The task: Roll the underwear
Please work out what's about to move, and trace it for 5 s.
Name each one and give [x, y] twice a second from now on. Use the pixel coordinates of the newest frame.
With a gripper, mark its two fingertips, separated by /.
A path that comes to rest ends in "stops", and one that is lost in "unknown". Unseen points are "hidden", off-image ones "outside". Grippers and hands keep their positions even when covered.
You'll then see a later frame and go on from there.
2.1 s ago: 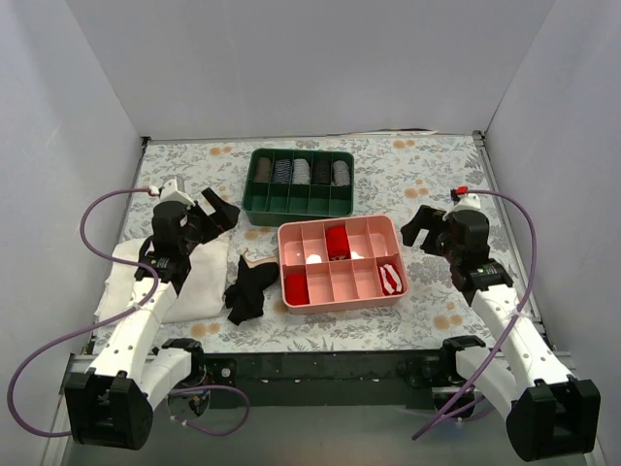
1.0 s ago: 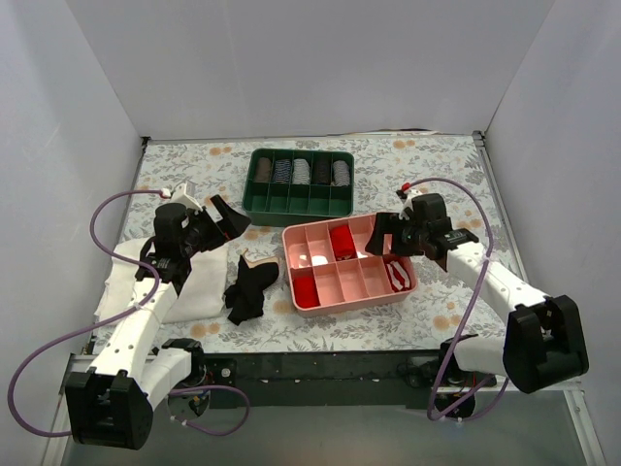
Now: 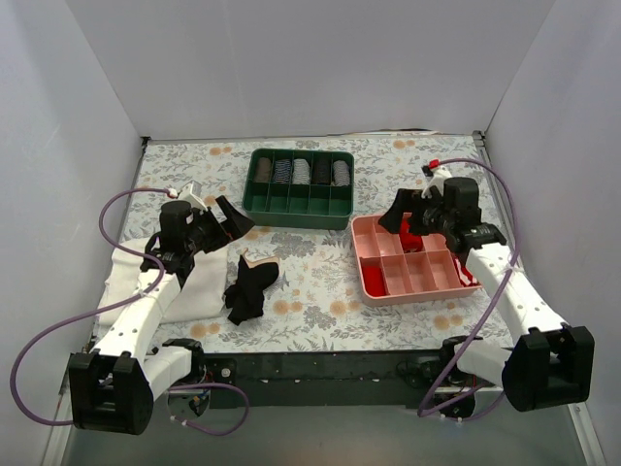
pink divided tray: [417, 255] [420, 255] [436, 252] [446, 250] [446, 249] [447, 248] [445, 244] [442, 239] [442, 237] [440, 218] [437, 200]
robot's left gripper: [228, 234]/[253, 221] [227, 232]/[252, 219] [225, 233]/[251, 220] [225, 233]/[251, 221] [227, 217]/[255, 209] [229, 223]/[256, 216] stops
robot's right gripper: [380, 220]/[407, 219] [327, 261]/[349, 255] [339, 252]/[366, 247] [367, 230]/[399, 225] [406, 280]/[441, 286] [412, 302]/[445, 316] [428, 262]/[460, 277] [452, 250]/[485, 267] [431, 240]/[461, 252] [422, 227]/[450, 238] [414, 198]/[440, 205]

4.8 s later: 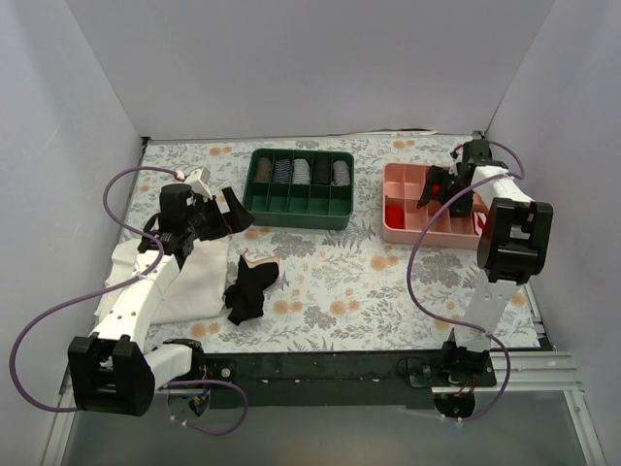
pink divided tray: [439, 206] [435, 191] stops
black underwear with beige waistband: [252, 286] [252, 286] [252, 286] [252, 286] [252, 286] [252, 286] [252, 286] [254, 288] [284, 306] [318, 303] [320, 303]
robot's left gripper: [226, 225]/[254, 217] [225, 226]/[253, 217] [221, 242]/[248, 226] [213, 259]/[241, 240] [193, 264]/[220, 238] [191, 267]/[217, 240] [190, 268]/[217, 242] [195, 268]/[223, 244] [224, 268]/[250, 249] [244, 273]/[269, 257] [259, 283]/[287, 273]
robot's right gripper: [418, 206]/[444, 216] [415, 189]/[442, 194] [355, 205]/[382, 199] [293, 260]/[313, 254] [264, 254]/[282, 251] [245, 263]/[261, 261] [234, 260]/[246, 258] [256, 265]/[256, 265] [329, 302]/[329, 302] [363, 282]/[363, 282] [360, 283]/[360, 283]

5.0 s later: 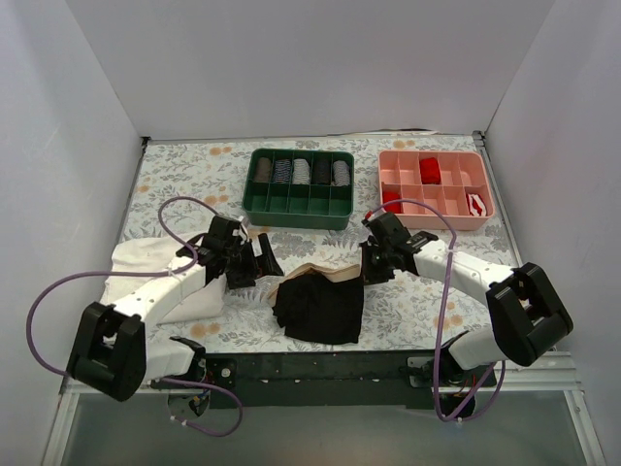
black underwear with beige waistband: [320, 303] [320, 303] [320, 303] [320, 303] [317, 282] [317, 278] [323, 299] [326, 292] [326, 291] stops
robot's left gripper: [256, 283]/[283, 273] [252, 292]/[272, 282] [258, 301]/[272, 293] [268, 298]/[271, 296] [267, 257]/[269, 256] [254, 265]/[255, 264] [267, 269]/[268, 268] [277, 256]/[279, 255] [263, 244]/[283, 236] [290, 258]/[294, 256] [285, 267]/[288, 265]
robot's right gripper: [359, 283]/[359, 283] [358, 281]/[358, 281] [357, 283]/[357, 283] [356, 284]/[356, 284] [357, 260]/[357, 260] [369, 272]/[369, 272] [375, 274]/[375, 274] [379, 259]/[379, 259] [384, 254]/[395, 255] [370, 265]/[370, 265] [367, 266]/[367, 266]

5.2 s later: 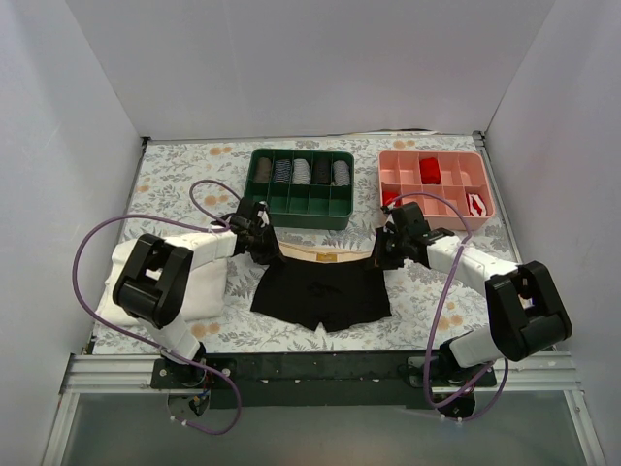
robot's left gripper: [282, 261]/[284, 260] [274, 261]/[277, 260] [271, 254]/[276, 252] [275, 254]/[278, 253] [266, 262]/[269, 260] [274, 250]/[282, 247] [283, 288]/[290, 285] [280, 295]/[288, 292] stops
robot's right gripper: [367, 266]/[367, 266] [375, 279]/[375, 279] [373, 280]/[373, 280] [349, 295]/[349, 295] [357, 319]/[357, 319] [350, 276]/[350, 276] [369, 256]/[369, 256] [374, 250]/[385, 253] [366, 258]/[376, 263] [365, 257]/[367, 257] [367, 251]/[369, 251]

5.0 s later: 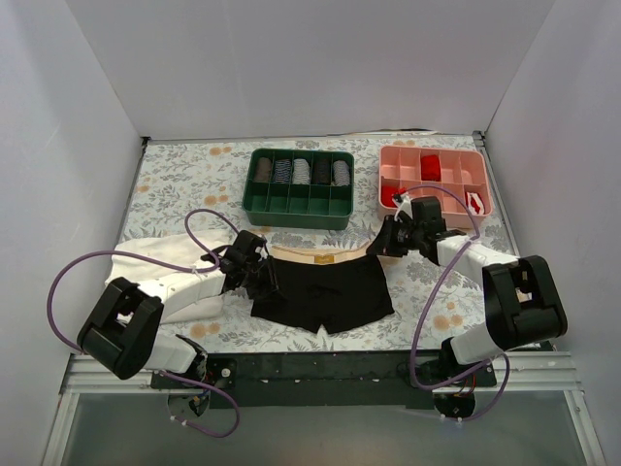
robot's left gripper: [279, 299]/[287, 296] [278, 291]/[287, 287] [278, 288]/[288, 284] [278, 288]/[288, 285] [277, 289]/[287, 285] [274, 289]/[287, 284] [268, 301]/[281, 296] [261, 297]/[279, 290] [278, 253]/[308, 243] [321, 245]/[354, 237] [352, 254]/[385, 249]
robot's right gripper: [367, 250]/[369, 250] [370, 243]/[384, 243] [367, 256]/[367, 256] [368, 264]/[368, 264] [364, 257]/[364, 257] [366, 251]/[366, 251] [364, 250]/[364, 250] [364, 252]/[364, 252] [378, 258]/[394, 258] [391, 291]/[402, 293] [393, 300]/[401, 303]

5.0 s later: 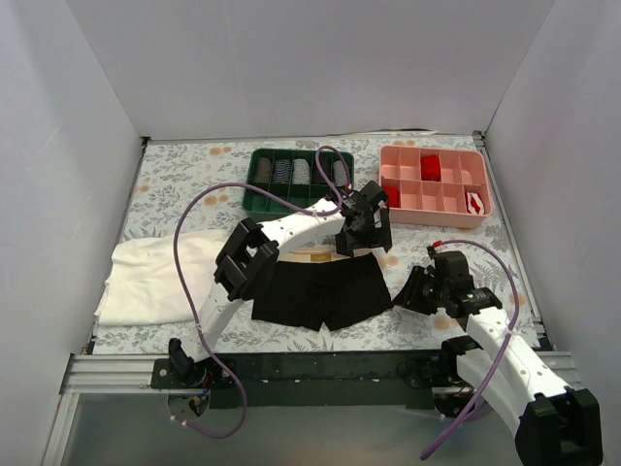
black underwear with beige waistband: [321, 287] [321, 287] [321, 287] [321, 287] [321, 287] [321, 287] [323, 286] [324, 285] [328, 282] [335, 276] [332, 276]
robot's left gripper: [352, 254]/[385, 249] [360, 250]/[385, 245] [363, 252]/[379, 250] [362, 253]/[378, 251] [362, 253]/[379, 252] [363, 257]/[381, 255] [368, 257]/[376, 255] [370, 256]/[373, 255] [377, 243]/[379, 242] [376, 242]/[378, 242] [360, 230]/[361, 230]
robot's right gripper: [393, 300]/[401, 303] [395, 305]/[402, 308] [392, 302]/[399, 305] [389, 299]/[396, 301] [389, 292]/[396, 294] [387, 303]/[390, 304] [387, 306]/[387, 306] [385, 304]/[385, 304] [393, 297]/[393, 297] [400, 280]/[400, 280] [384, 284]/[384, 284]

